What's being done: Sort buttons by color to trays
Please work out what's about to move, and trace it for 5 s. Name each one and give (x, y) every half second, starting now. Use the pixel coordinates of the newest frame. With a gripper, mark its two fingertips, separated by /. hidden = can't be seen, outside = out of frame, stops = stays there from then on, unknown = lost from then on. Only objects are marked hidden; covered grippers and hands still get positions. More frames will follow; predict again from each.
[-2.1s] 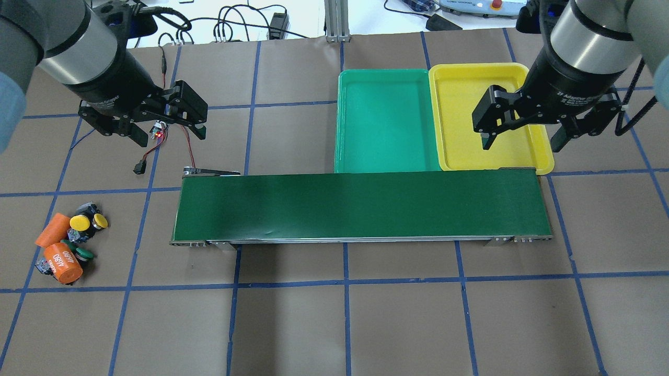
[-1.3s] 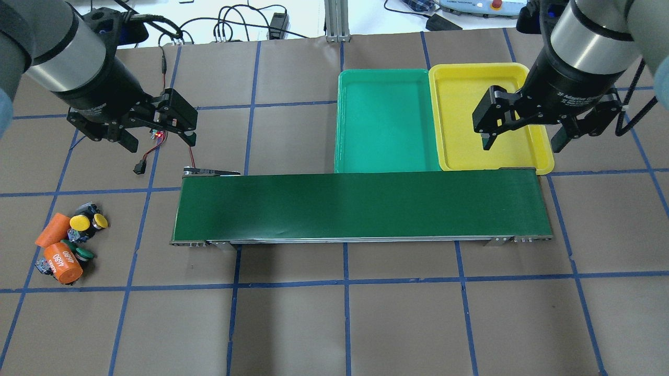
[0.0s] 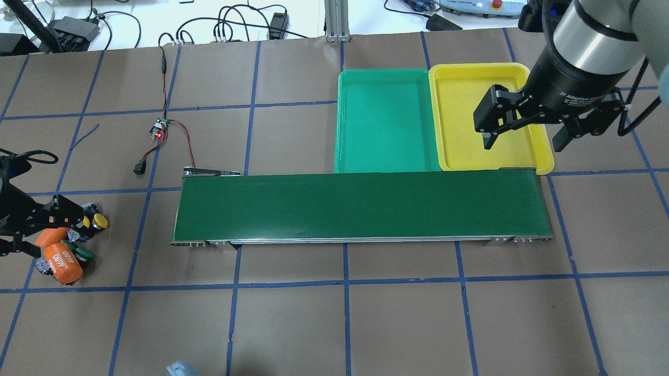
orange cylinder marked 4680: (63, 262) (63, 262) (63, 262) (63, 262) (74, 253) (108, 225) (177, 203) (234, 200) (251, 205) (258, 204) (266, 202)
robot's left gripper: (42, 253)/(85, 233) (48, 269)/(88, 247) (49, 273)/(87, 253) (52, 274)/(80, 260) (53, 268)/(76, 257) (86, 237)/(107, 223) (177, 211)/(193, 194) (240, 212)/(251, 192) (233, 219)/(249, 192) (168, 205)/(195, 175) (97, 211)/(134, 189)

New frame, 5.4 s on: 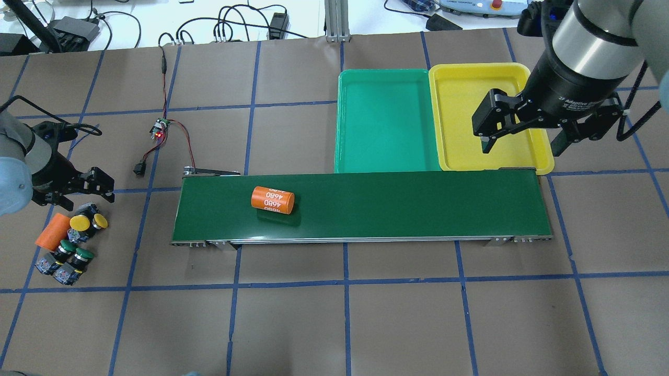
orange cylinder marked 4680: (273, 201) (281, 200) (288, 200) (296, 200) (304, 200) (312, 200) (319, 200) (327, 200) (334, 200) (341, 200) (349, 200)
yellow push button: (84, 216) (85, 211) (86, 205) (87, 199) (120, 184) (160, 171) (213, 174) (255, 188) (264, 203) (270, 207) (277, 207)
robot's left gripper: (74, 208)/(112, 200) (59, 220)/(97, 215) (71, 226)/(88, 223) (74, 212)/(91, 209) (102, 183)/(119, 186) (143, 174)/(157, 183) (198, 173)/(208, 186) (240, 181)/(245, 196) (256, 185)/(261, 209) (221, 166)/(234, 200) (133, 173)/(156, 196)

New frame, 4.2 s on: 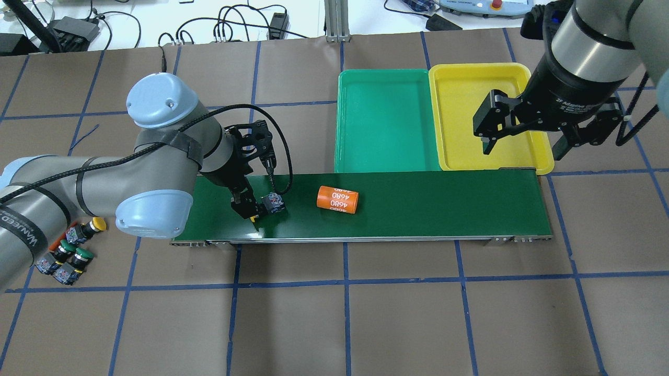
orange cylinder marked 4680: (338, 200) (345, 200) (353, 200) (361, 200) (368, 200) (376, 200) (383, 199) (390, 199) (398, 198) (405, 198) (413, 198)
plain orange cylinder: (53, 232) (53, 232) (53, 232) (53, 232) (53, 231) (52, 231) (86, 215) (142, 189) (198, 180) (256, 202) (281, 209)
yellow push button: (268, 207) (273, 207) (280, 206) (288, 206) (295, 206) (302, 206) (310, 206) (317, 206) (325, 206) (332, 206) (339, 205)
robot's left gripper: (248, 176)/(257, 208) (178, 164)/(197, 193) (91, 195)/(117, 211) (48, 213)/(77, 224) (38, 216)/(66, 229) (48, 228)/(67, 237) (48, 218)/(62, 225) (102, 173)/(111, 184) (209, 174)/(213, 190) (268, 190)/(270, 209) (262, 187)/(268, 221)
robot's right gripper: (487, 149)/(551, 154) (487, 148)/(551, 155) (487, 147)/(551, 157) (486, 148)/(550, 157) (483, 150)/(545, 150) (485, 151)/(547, 147) (483, 153)/(544, 149) (482, 155)/(541, 151) (478, 154)/(535, 152) (476, 151)/(533, 155) (474, 147)/(531, 162)

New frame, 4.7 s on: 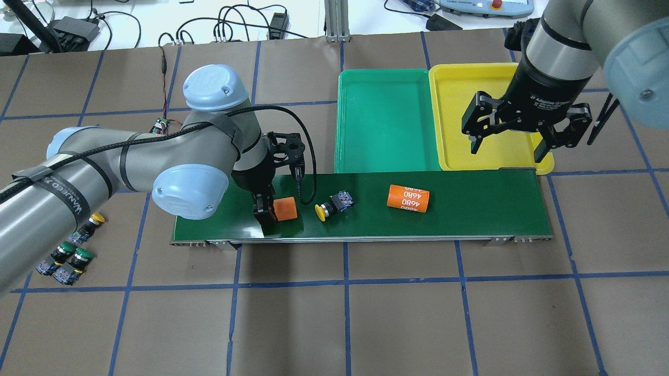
orange cylinder marked 4680: (408, 198) (416, 198) (423, 198) (431, 198) (438, 198) (446, 197) (453, 197) (460, 197) (468, 197) (476, 197) hidden
plain orange cylinder: (277, 210) (283, 208) (290, 206) (297, 205) (304, 204) (311, 203) (318, 202) (324, 202) (332, 202) (338, 202) (345, 202)
yellow push button: (334, 206) (342, 205) (349, 205) (356, 205) (363, 205) (370, 205) (378, 205) (385, 205) (392, 205) (399, 204) (405, 204)
yellow push button: (86, 228) (86, 228) (86, 228) (86, 228) (86, 228) (90, 224) (113, 202) (136, 179) (227, 166) (270, 210) (280, 215)
robot's left gripper: (271, 196)/(273, 219) (246, 177)/(254, 213) (150, 165)/(169, 197) (72, 205)/(99, 221) (73, 216)/(100, 228) (80, 221)/(104, 231) (86, 223)/(97, 229) (131, 180)/(140, 190) (227, 162)/(230, 176) (268, 199)/(270, 216) (250, 180)/(260, 214)
robot's right gripper: (475, 149)/(533, 157) (474, 146)/(530, 165) (471, 151)/(522, 178) (463, 150)/(508, 181) (458, 150)/(496, 185) (447, 157)/(483, 191) (432, 159)/(465, 193) (411, 164)/(439, 197) (408, 176)/(433, 208) (405, 179)/(430, 210) (404, 182)/(429, 213)

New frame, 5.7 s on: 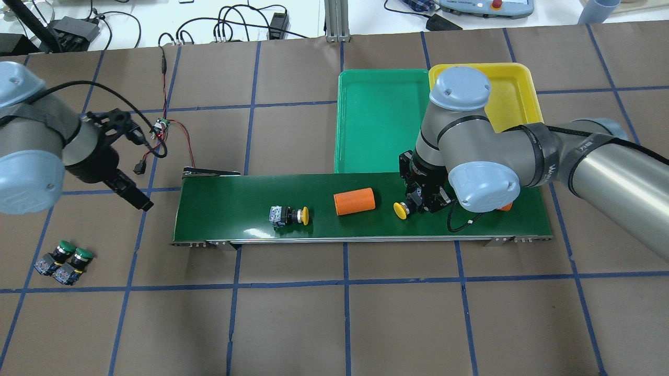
orange cylinder marked 4680: (491, 196) (497, 196) (504, 195) (512, 195) (520, 195) (527, 195) (535, 194) (560, 205) (588, 219) (593, 231) (593, 231)
plain orange cylinder: (354, 202) (361, 202) (368, 202) (375, 202) (383, 202) (390, 201) (398, 201) (405, 201) (412, 201) (421, 201) (428, 201)
yellow push button: (413, 203) (418, 188) (451, 140) (495, 116) (511, 111) (512, 119) (510, 129) stops
yellow push button: (290, 216) (296, 216) (303, 216) (310, 216) (318, 216) (325, 215) (333, 215) (340, 215) (348, 215) (355, 215) (362, 215)
green push button: (54, 258) (54, 258) (54, 258) (54, 258) (54, 258) (56, 259) (61, 261) (65, 263) stops
robot's left gripper: (129, 184)/(153, 206) (50, 216)/(77, 230) (41, 235)/(65, 247) (44, 251)/(68, 262) (54, 256)/(65, 261) (55, 254)/(64, 259) (55, 253)/(63, 256) (48, 250)/(72, 262) (56, 254)/(81, 264) (54, 258)/(84, 259) (55, 263)/(86, 257)
robot's right gripper: (408, 191)/(424, 211) (414, 181)/(424, 195) (450, 134)/(460, 148) (498, 106)/(507, 119) (512, 104)/(521, 116) (509, 112)/(521, 123) (505, 112)/(526, 126) (509, 97)/(542, 119) (530, 86)/(566, 118) (514, 87)/(546, 127) (510, 99)/(542, 138)

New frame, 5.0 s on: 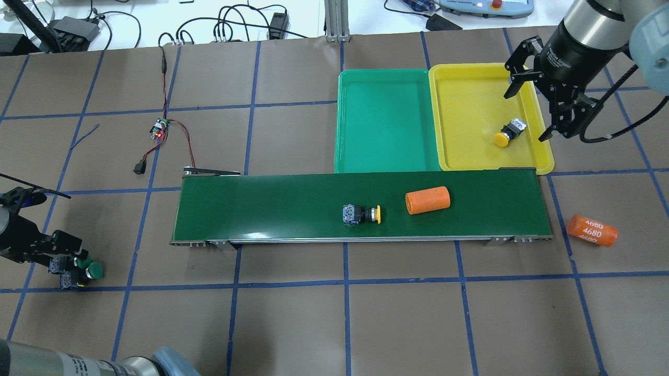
plain orange cylinder: (428, 201) (435, 201) (444, 200) (452, 200) (459, 200) (467, 200) (475, 200) (483, 200) (492, 199) (500, 198) (505, 198)
yellow push button: (362, 215) (369, 215) (378, 214) (386, 214) (393, 214) (401, 214) (409, 214) (417, 214) (425, 214) (433, 213) (438, 213)
green push button: (69, 264) (73, 255) (90, 232) (145, 199) (223, 194) (259, 202) (273, 203) (285, 203) (294, 202) (302, 202) (306, 202)
robot's left gripper: (54, 263)/(86, 257) (57, 262)/(84, 256) (67, 233)/(95, 228) (125, 200)/(157, 193) (210, 191)/(242, 191) (246, 197)/(279, 199) (202, 193)/(243, 192) (103, 202)/(144, 186) (51, 246)/(90, 224) (63, 261)/(100, 248) (62, 272)/(100, 263)
robot's right gripper: (510, 98)/(542, 137) (512, 111)/(540, 152) (495, 133)/(516, 177) (482, 146)/(504, 188) (455, 160)/(475, 198) (435, 172)/(451, 208) (430, 179)/(443, 214) (424, 184)/(436, 218) (419, 188)/(430, 221) (420, 198)/(432, 232) (426, 207)/(432, 222)

